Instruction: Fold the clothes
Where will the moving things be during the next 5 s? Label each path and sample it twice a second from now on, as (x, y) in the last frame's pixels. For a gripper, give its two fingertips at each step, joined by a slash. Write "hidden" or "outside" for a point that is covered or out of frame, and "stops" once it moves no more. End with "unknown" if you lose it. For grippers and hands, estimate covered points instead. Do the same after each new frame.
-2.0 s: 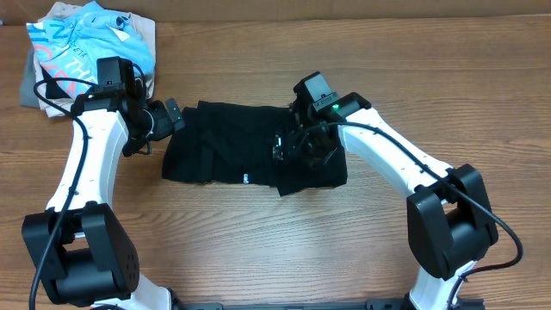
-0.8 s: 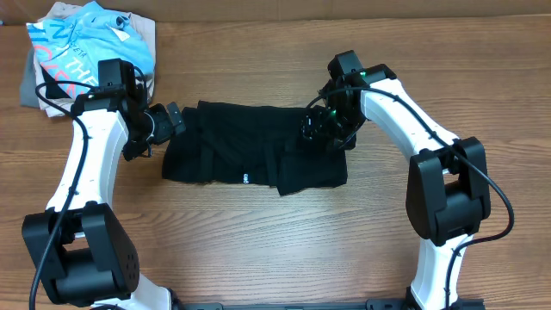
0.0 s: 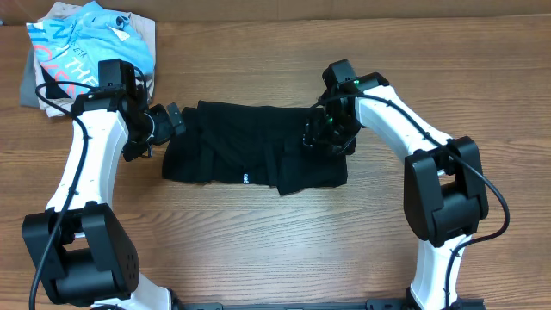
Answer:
black garment with white logo: (257, 146) (257, 146) (257, 145) (257, 145) (257, 145) (258, 145) (273, 145) (281, 146) (284, 146) (296, 146) (275, 144)
robot's left gripper: (147, 148)/(183, 129) (147, 148)/(183, 129) (147, 148)/(183, 129) (147, 148)/(183, 129) (155, 135)/(189, 120) (156, 149)/(183, 134) (202, 147)/(224, 135) (207, 148)/(223, 140) (209, 148)/(228, 137) (234, 149)/(234, 148) (190, 135)/(190, 135)
robot's right gripper: (303, 147)/(329, 152) (312, 147)/(312, 147) (295, 112)/(295, 112) (268, 102)/(292, 109) (340, 68)/(374, 86) (396, 88)/(431, 109) (396, 91)/(432, 110) (396, 91)/(432, 111) (396, 94)/(433, 113) stops

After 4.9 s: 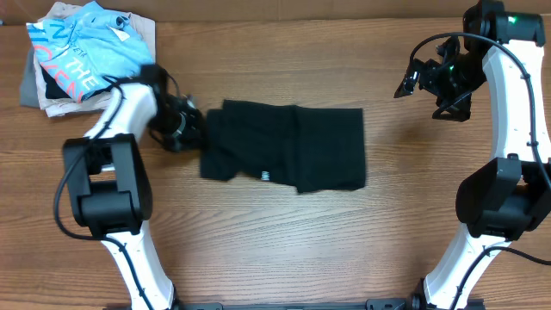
black garment with white logo: (285, 145) (249, 141) (270, 147) (285, 149) (290, 148) (291, 148) (291, 148) (292, 147) (268, 118) (223, 82) (166, 48)
robot's left gripper: (209, 145)/(209, 145) (179, 118)/(179, 118) (258, 123)/(258, 123) (321, 139)/(321, 139) (315, 149)/(330, 152) (244, 120)/(283, 116) (244, 142)/(274, 132) (261, 141)/(283, 132) (256, 121)/(258, 120) (201, 70)/(204, 70) (137, 31)/(140, 30)
robot's right gripper: (396, 97)/(433, 116) (393, 98)/(430, 116) (380, 113)/(415, 130) (369, 125)/(401, 142) (369, 124)/(401, 142) (374, 101)/(404, 121) (374, 101)/(405, 121) (374, 101)/(405, 122) (374, 103)/(405, 123) (374, 107)/(405, 128) (375, 111)/(406, 132)

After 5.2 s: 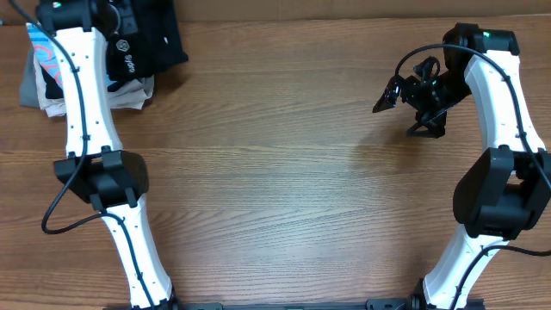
black garment with white logo: (143, 36) (99, 33) (89, 38) (86, 39) stops
robot's left gripper: (115, 25)/(118, 24) (60, 24)/(66, 22) (35, 54)/(70, 37) (25, 36)/(52, 20) (74, 54)/(106, 26) (88, 58)/(120, 30) stops
robot's right gripper: (375, 112)/(407, 133) (377, 118)/(409, 139) (376, 119)/(409, 141) (383, 107)/(415, 127) (421, 140)/(466, 157) (448, 237)/(506, 241) (449, 243)/(507, 247) (428, 197)/(482, 191) (400, 178)/(445, 167) (397, 171)/(440, 163) (389, 176)/(429, 173)

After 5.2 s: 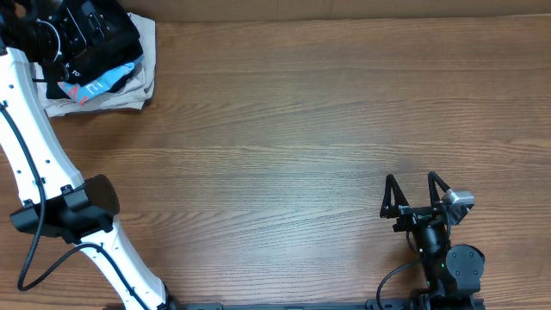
robot's left gripper: (89, 58)/(120, 30) (89, 58)/(120, 30) (98, 63)/(134, 40) (133, 96)/(185, 105) (128, 156)/(183, 163) (134, 175)/(184, 175) (139, 183)/(186, 182) stops

